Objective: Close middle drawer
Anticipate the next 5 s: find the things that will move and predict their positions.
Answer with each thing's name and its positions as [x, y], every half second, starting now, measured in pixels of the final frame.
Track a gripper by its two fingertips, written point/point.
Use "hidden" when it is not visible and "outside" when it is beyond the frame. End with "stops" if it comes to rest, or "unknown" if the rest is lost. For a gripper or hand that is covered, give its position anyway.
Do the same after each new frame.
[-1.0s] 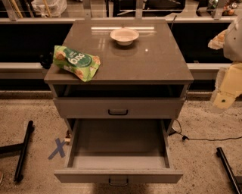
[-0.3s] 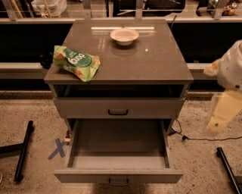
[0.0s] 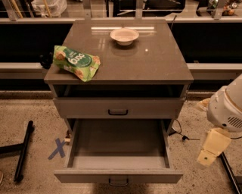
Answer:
gray drawer with black handle: [118, 152] [118, 152] [118, 152] [118, 152] [118, 152] [118, 152] [118, 152] [118, 152] [118, 152] [119, 144] [119, 144]
robot gripper: [195, 107]/[200, 167] [194, 112]/[197, 172] [187, 129]/[186, 185] [176, 150]/[174, 192] [172, 156]/[168, 192] [168, 163]/[162, 192] [167, 171]/[159, 192] [166, 179]/[157, 192] [166, 189]/[157, 192] [165, 175]/[157, 183] [166, 173]/[160, 177]

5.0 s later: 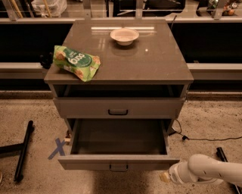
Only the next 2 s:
gray drawer with black handle: [119, 144] [119, 140] [119, 136] [119, 133] [119, 129]
robot gripper: [166, 173]/[160, 177] [166, 165]/[161, 169] [162, 155]/[157, 159] [157, 145]/[152, 148] [152, 134]/[147, 138]

